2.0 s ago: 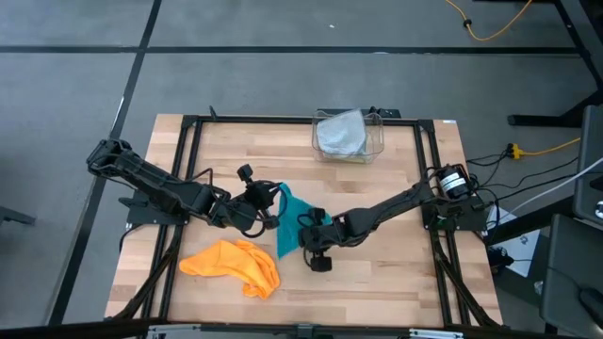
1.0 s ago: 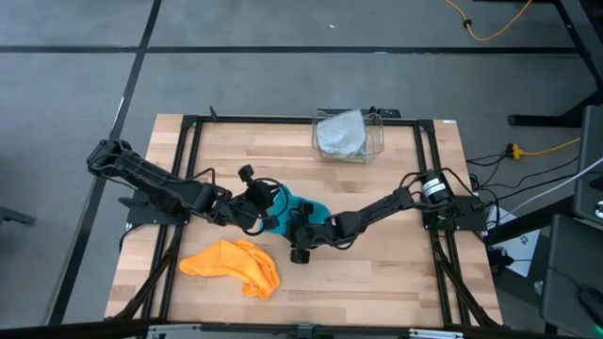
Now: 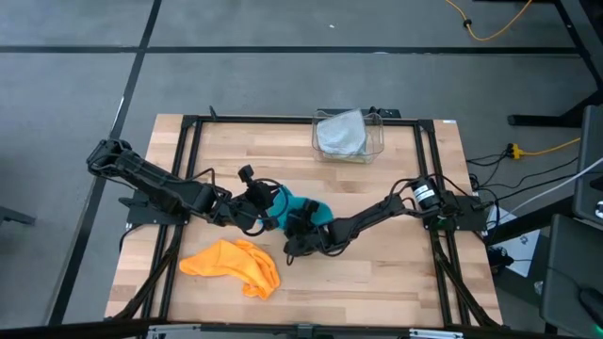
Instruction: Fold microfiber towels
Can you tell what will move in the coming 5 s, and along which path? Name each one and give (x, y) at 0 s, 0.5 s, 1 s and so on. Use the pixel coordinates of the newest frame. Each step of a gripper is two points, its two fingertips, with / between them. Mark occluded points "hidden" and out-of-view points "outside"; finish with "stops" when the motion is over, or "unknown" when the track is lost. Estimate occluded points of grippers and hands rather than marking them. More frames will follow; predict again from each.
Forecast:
teal microfiber towel: (297, 212) (297, 211) (297, 212) (300, 219) (318, 192) (317, 189) (314, 220) (319, 233) (322, 229) stops
robot's left gripper: (283, 187)/(283, 187) (283, 187)/(283, 187) (283, 187)/(283, 187) (283, 187)/(283, 187) (272, 164)/(272, 164) (271, 153)/(271, 153) (269, 216)/(269, 216) (278, 200)/(278, 200) (287, 190)/(290, 195) (336, 239)/(336, 245) (353, 247)/(351, 256)
robot's right gripper: (285, 222)/(290, 212) (287, 216)/(289, 212) (285, 221)/(285, 221) (309, 214)/(309, 214) (350, 184)/(350, 184) (355, 188)/(355, 188) (341, 249)/(341, 249) (348, 247)/(348, 247) (353, 239)/(354, 233) (360, 221)/(361, 215) (375, 197)/(377, 191)

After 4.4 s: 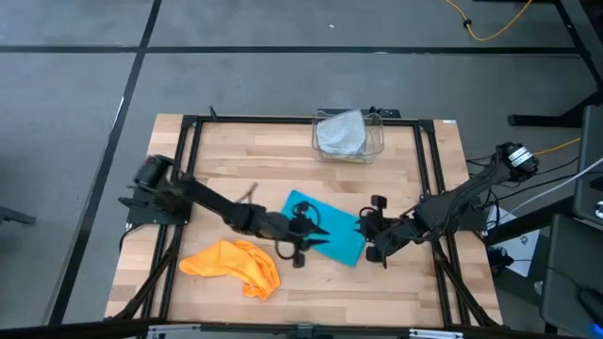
teal microfiber towel: (322, 228) (322, 228) (322, 228) (322, 228) (320, 223) (316, 219) (300, 220) (293, 218) (288, 215) (283, 214) (281, 213)
robot's left gripper: (329, 235)/(329, 241) (353, 244)/(352, 252) (351, 254)/(348, 264) (351, 255)/(349, 264) (355, 241)/(355, 241) (330, 218)/(330, 218) (298, 218)/(298, 218) (281, 213)/(281, 214) (262, 199)/(266, 205) (297, 227)/(300, 235) (298, 224)/(304, 238)
robot's right gripper: (355, 230)/(355, 224) (374, 200)/(376, 194) (376, 196)/(378, 190) (376, 197)/(378, 191) (376, 199)/(378, 193) (376, 201)/(378, 195) (376, 202)/(378, 196) stops

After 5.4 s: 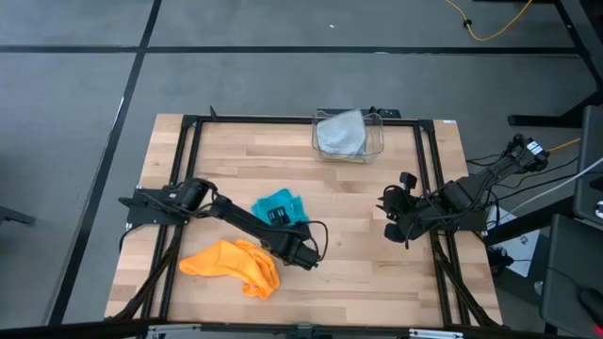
teal microfiber towel: (280, 212) (292, 202) (305, 191) (348, 111) (345, 125) (343, 136) stops
robot's left gripper: (285, 221)/(289, 235) (282, 221)/(282, 222) (294, 190)/(294, 190) (334, 127)/(334, 127) (341, 123)/(341, 123) (340, 133)/(341, 140) (316, 131)/(320, 142) (278, 191)/(279, 203) (245, 220)/(247, 231) (226, 252)/(228, 262) (220, 258)/(221, 268)
robot's right gripper: (377, 207)/(379, 201) (378, 207)/(379, 201) (378, 208)/(380, 202) (378, 208)/(380, 202) (379, 209)/(381, 203) (380, 211)/(381, 205) (380, 211)/(381, 205) (335, 232)/(335, 225) (297, 260)/(296, 253) (325, 244)/(325, 238) (327, 238)/(327, 232)

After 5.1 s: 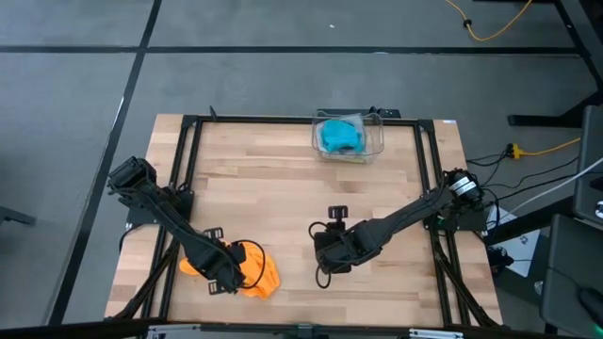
orange microfiber towel: (236, 266) (236, 266) (237, 263) (290, 195) (308, 208) (312, 208) (306, 199) stops
robot's left gripper: (220, 258)/(221, 268) (224, 255)/(225, 262) (248, 230)/(248, 230) (300, 151)/(300, 151) (301, 196)/(301, 196) (290, 215)/(290, 215) (270, 156)/(270, 156) (258, 159)/(258, 159) (260, 162)/(260, 162) (260, 162)/(260, 162) (262, 169)/(262, 169)
robot's right gripper: (327, 238)/(327, 231) (328, 237)/(328, 231) (344, 222)/(345, 216) (372, 200)/(375, 195) (376, 195)/(380, 190) (336, 235)/(337, 229) (324, 233)/(324, 227) (313, 226)/(316, 213) (304, 216)/(308, 204) (308, 208)/(309, 204) (319, 204)/(319, 204)

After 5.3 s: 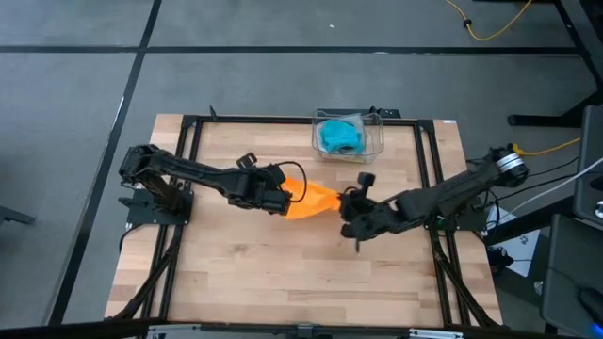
orange microfiber towel: (306, 198) (321, 169) (325, 175) (328, 176) (330, 174) (333, 169) (334, 172) (327, 202) (316, 237) (319, 235) (321, 234)
robot's left gripper: (269, 174)/(269, 174) (273, 127)/(273, 127) (275, 124)/(275, 124) (276, 125)/(276, 125) (282, 132)/(282, 132) (281, 122)/(281, 122) (279, 117)/(279, 117) (273, 182)/(273, 182) (264, 225)/(264, 225) (283, 198)/(283, 198) (281, 184)/(284, 188)
robot's right gripper: (336, 196)/(336, 196) (365, 175)/(365, 175) (364, 172)/(364, 172) (364, 194)/(364, 193) (370, 230)/(370, 230) (369, 172)/(369, 172) (370, 166)/(370, 166) (356, 219)/(356, 219) (338, 276)/(338, 276) (353, 247)/(353, 247) (363, 245)/(365, 236)

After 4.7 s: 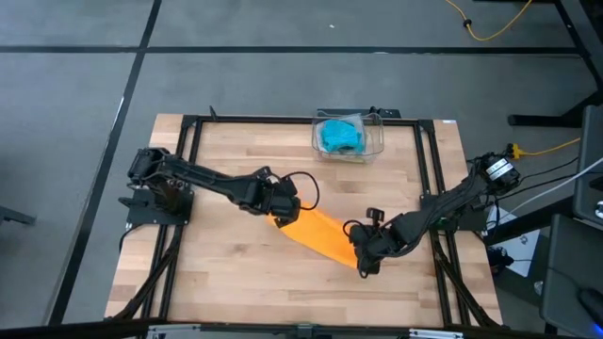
orange microfiber towel: (319, 234) (321, 233) (322, 232) (322, 231) (323, 231) (323, 231) (323, 231) (321, 230) (313, 228) (311, 226) (308, 223)
robot's left gripper: (283, 192)/(283, 192) (281, 179)/(285, 185) (310, 219)/(311, 226) (313, 226)/(314, 234) (313, 225)/(314, 233) (313, 225)/(314, 233) (330, 239)/(329, 247) (327, 238)/(327, 246) (309, 239)/(309, 247) (306, 235)/(308, 243) (289, 215)/(292, 222)
robot's right gripper: (358, 243)/(358, 240) (369, 242)/(372, 231) (361, 255)/(361, 244) (367, 236)/(370, 225) (361, 252)/(362, 240) (381, 222)/(386, 212) (386, 246)/(383, 235) (380, 255)/(375, 244) (354, 254)/(352, 246) (354, 250)/(353, 247) (338, 231)/(338, 231)

